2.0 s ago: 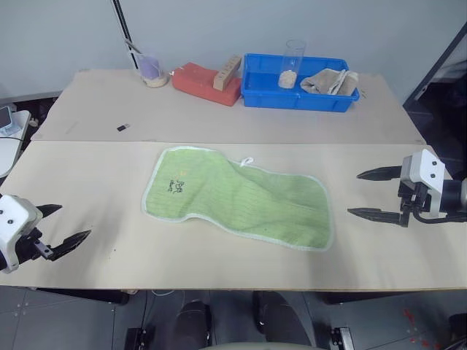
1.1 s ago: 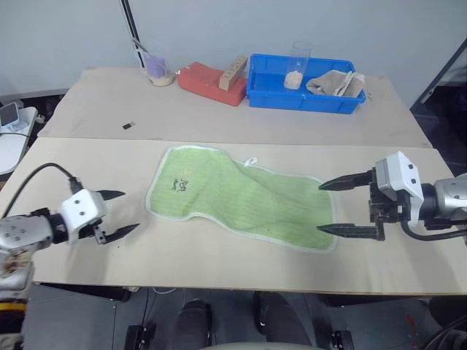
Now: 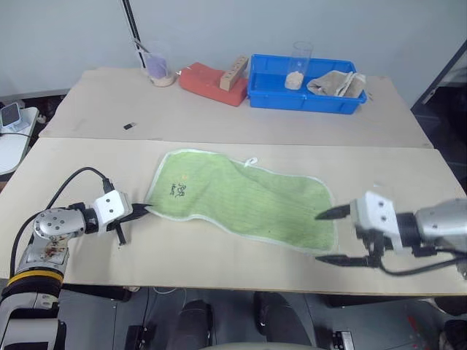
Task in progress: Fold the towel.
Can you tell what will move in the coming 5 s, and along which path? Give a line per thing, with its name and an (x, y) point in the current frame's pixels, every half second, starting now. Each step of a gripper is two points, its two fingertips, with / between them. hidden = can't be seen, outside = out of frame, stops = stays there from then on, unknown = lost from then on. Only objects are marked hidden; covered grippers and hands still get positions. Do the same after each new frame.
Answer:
light green towel: (242, 201) (240, 203) (241, 203) (241, 160) (235, 104) (235, 163) (237, 192) (238, 204) (236, 204) (233, 203) (233, 203)
left gripper: (153, 205)/(151, 211) (148, 212)/(147, 217) (150, 214)/(148, 219) (138, 127)/(139, 131) (117, 106)/(117, 109) (133, 159)/(134, 162) (138, 175)/(138, 177) (138, 181)/(145, 188) (153, 177)/(166, 199) (209, 186)/(212, 223) (218, 184)/(221, 222)
right gripper: (314, 218)/(314, 258) (320, 240)/(320, 268) (327, 241)/(325, 246) (341, 131)/(341, 135) (361, 118)/(361, 121) (343, 173)/(343, 176) (339, 185)/(339, 187) (342, 182)/(336, 189) (348, 184)/(336, 193) (343, 225)/(339, 222) (325, 218)/(320, 211)

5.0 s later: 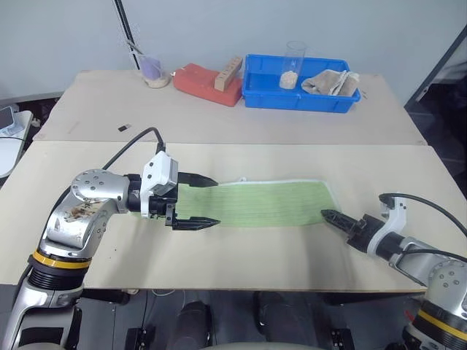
light green towel: (233, 203) (233, 203) (227, 203) (221, 204) (214, 204) (215, 204) (216, 204) (216, 204) (242, 201) (255, 199) (255, 202)
left gripper: (218, 184)/(221, 222) (220, 185)/(223, 223) (210, 186)/(215, 223) (197, 185)/(205, 222) (185, 184)/(196, 222) (144, 199)/(167, 207) (120, 216)/(147, 201) (148, 205)/(153, 201) (215, 175)/(217, 178) (278, 184)/(285, 196) (263, 188)/(275, 217)
right gripper: (325, 218)/(320, 211) (320, 209)/(317, 203) (296, 207)/(293, 204) (267, 207)/(264, 206) (238, 207)/(235, 209) (236, 182)/(229, 202) (233, 166)/(226, 198) (241, 161)/(239, 198) (285, 172)/(282, 209) (320, 184)/(312, 219) (315, 183)/(302, 213)

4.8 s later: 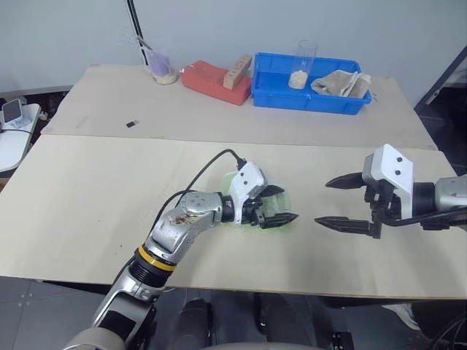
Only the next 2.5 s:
light green towel: (255, 202) (254, 202) (253, 202) (257, 193) (271, 172) (283, 160)
left gripper: (285, 190)/(299, 216) (231, 185)/(240, 219) (198, 181)/(203, 223) (196, 175)/(201, 221) (194, 163)/(203, 206) (189, 157)/(201, 198)
right gripper: (325, 185)/(314, 219) (301, 181)/(284, 203) (279, 186)/(264, 195) (273, 187)/(267, 185) (288, 164)/(284, 163) (301, 151)/(293, 155)

